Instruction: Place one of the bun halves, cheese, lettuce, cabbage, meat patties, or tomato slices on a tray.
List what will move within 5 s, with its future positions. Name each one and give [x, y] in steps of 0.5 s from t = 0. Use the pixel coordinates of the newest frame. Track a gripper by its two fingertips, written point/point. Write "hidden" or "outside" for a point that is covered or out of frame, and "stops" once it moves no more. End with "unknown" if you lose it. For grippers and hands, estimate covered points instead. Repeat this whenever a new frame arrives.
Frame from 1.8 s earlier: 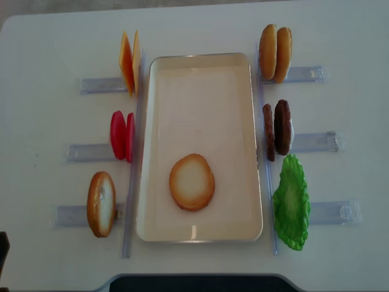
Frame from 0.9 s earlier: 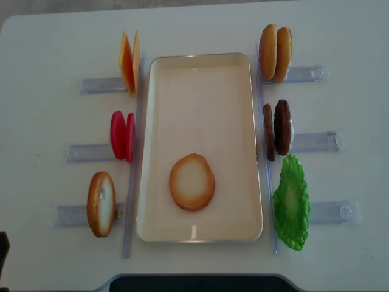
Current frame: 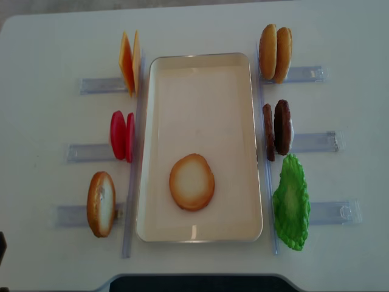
black right gripper: outside outside outside outside [353, 185]/[370, 191] [323, 194]/[341, 200] [296, 189]/[315, 197] [275, 185]/[294, 194] [271, 184]/[293, 192] [272, 184]/[289, 189] [277, 178]/[284, 180]

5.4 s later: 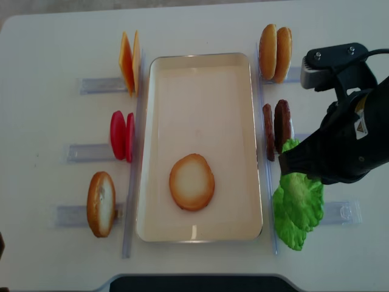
green lettuce leaf: [301, 186] [304, 185] [256, 211] [216, 224] [182, 227] [167, 206] [167, 194] [169, 186] [178, 186] [180, 186] [184, 180]
black right gripper: [283, 167]/[289, 170] [290, 165]/[296, 168] [240, 206]/[247, 208] [204, 219]/[210, 222] [176, 214]/[182, 217] [168, 188]/[173, 192] [171, 175]/[175, 179] [174, 167]/[178, 172] [182, 169]/[185, 174] [184, 169]/[188, 174] [191, 163]/[194, 169]

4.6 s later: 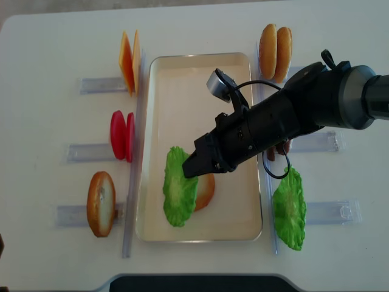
green lettuce leaf: [180, 186] [185, 179] [187, 178] [189, 179] stops
black right gripper: [184, 169]/[188, 174] [192, 162]/[196, 167] [195, 161]/[200, 166] [193, 161]/[206, 166] [194, 157]/[210, 164] [198, 151]/[214, 160] [223, 112]/[238, 125] [332, 111]/[347, 122] [380, 117]/[388, 125] outside outside

